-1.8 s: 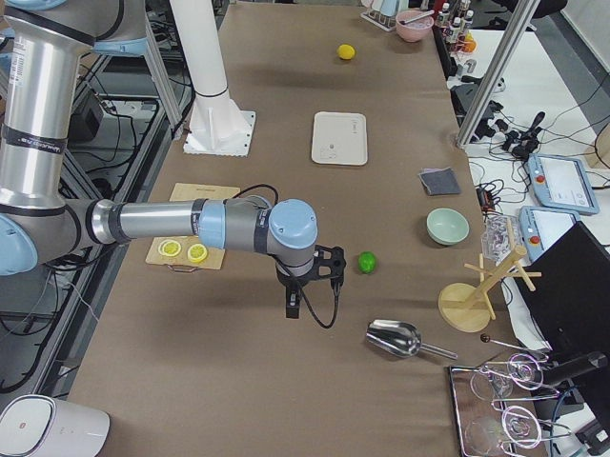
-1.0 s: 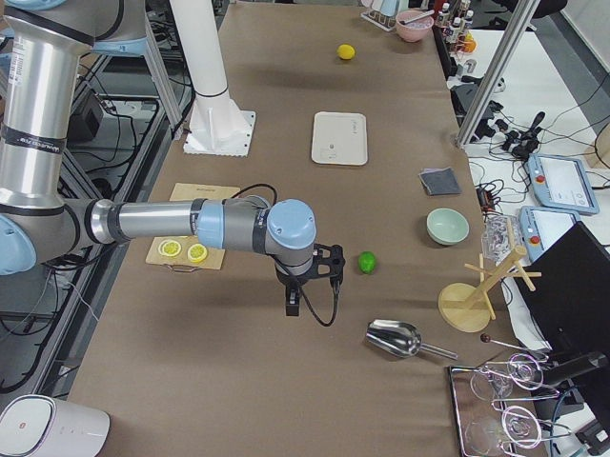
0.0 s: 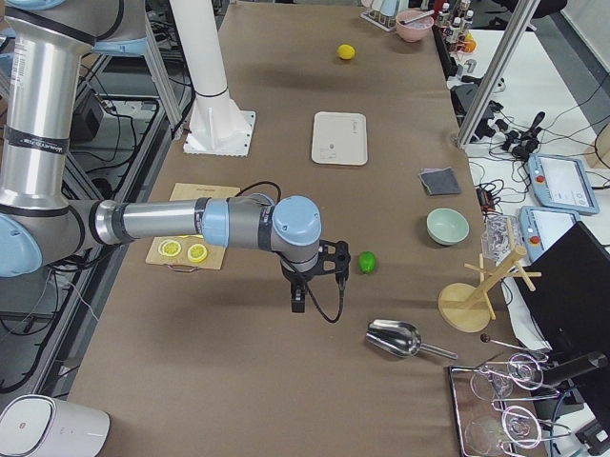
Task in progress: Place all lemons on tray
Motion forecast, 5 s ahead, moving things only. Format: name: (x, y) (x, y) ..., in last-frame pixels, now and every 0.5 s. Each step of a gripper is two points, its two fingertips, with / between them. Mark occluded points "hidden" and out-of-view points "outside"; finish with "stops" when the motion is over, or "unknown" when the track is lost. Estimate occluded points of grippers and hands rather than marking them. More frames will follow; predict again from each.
robot's left gripper: outside outside outside outside outside outside/(352, 4) (356, 18)/(353, 25) (360, 28)/(358, 35) (358, 42)/(354, 50) (356, 44)/(351, 52) (352, 43)/(347, 52)
robot's right gripper: (301, 270)/(300, 304) (301, 270)/(300, 304) (313, 262)/(313, 296) (326, 250)/(328, 284) (337, 252)/(344, 284) (351, 238)/(355, 269) (361, 233)/(358, 263) (369, 236)/(359, 259) (371, 237)/(357, 258) (374, 236)/(357, 255) (377, 235)/(357, 253)

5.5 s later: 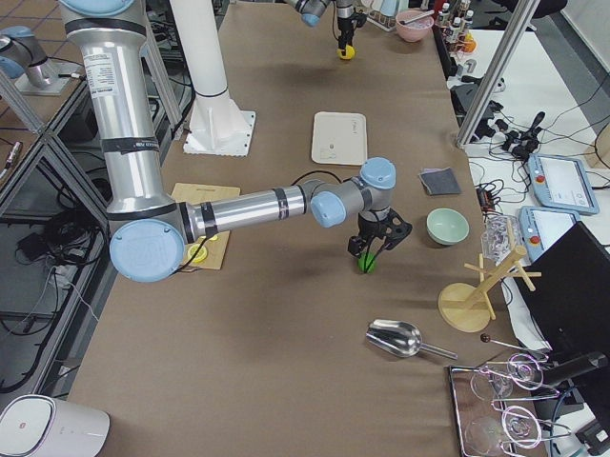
yellow lemon: (346, 52) (350, 47) (354, 41) (357, 37) (360, 38) (364, 38) (364, 44) (363, 55) (359, 66) (354, 77) (349, 88)
green lime: (367, 262) (367, 262) (367, 262) (367, 262) (367, 262) (367, 262) (367, 262) (367, 262) (368, 239) (369, 202) (370, 165)
robot's left gripper: (348, 48)/(342, 56) (342, 51)/(338, 56) (349, 39)/(345, 42) (356, 37)/(352, 40) (359, 36)/(354, 40) (361, 36)/(357, 40) (364, 43)/(361, 47) (362, 56)/(358, 60) (361, 60)/(358, 65) (354, 74)/(353, 78) (348, 86)/(348, 91)
robot's right gripper: (379, 238)/(358, 256) (380, 243)/(360, 260) (382, 242)/(362, 259) (381, 246)/(362, 262) (376, 252)/(357, 267) (373, 254)/(355, 269) (372, 254)/(354, 269) (371, 254)/(354, 269) (371, 249)/(359, 259) (379, 207)/(369, 220) (370, 158)/(365, 172)

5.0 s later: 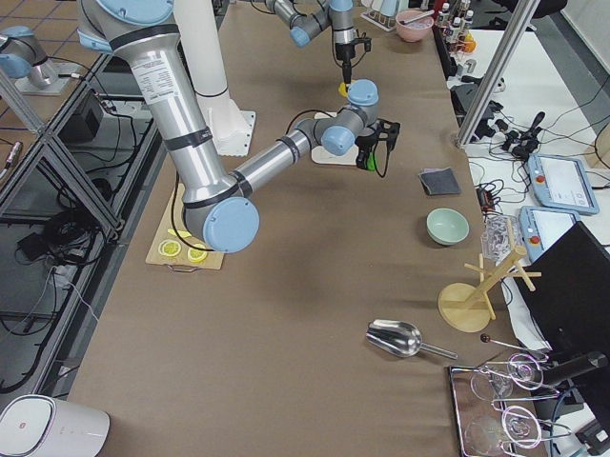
yellow lemon: (349, 89) (342, 99) (335, 109) hidden hidden hidden hidden hidden (338, 118) stops
green lime: (370, 162) (363, 152) (356, 142) (356, 139) (356, 136) (356, 133) hidden hidden (358, 130) stops
robot's left gripper: (347, 87)/(347, 92) (336, 101)/(336, 106) (334, 108)/(335, 114) (335, 113)/(336, 119) (336, 114)/(337, 121) (341, 106)/(342, 115) (360, 70)/(358, 80) (365, 50)/(364, 60) (362, 23)/(361, 33) outside outside
robot's right gripper: (369, 155)/(364, 169) (354, 139)/(355, 153) (351, 136)/(354, 150) (349, 135)/(351, 148) (350, 124)/(353, 143) (365, 119)/(367, 139) (387, 136)/(391, 158) (395, 162)/(399, 186) (396, 202)/(402, 227) (374, 261)/(386, 290) (339, 292)/(346, 326)

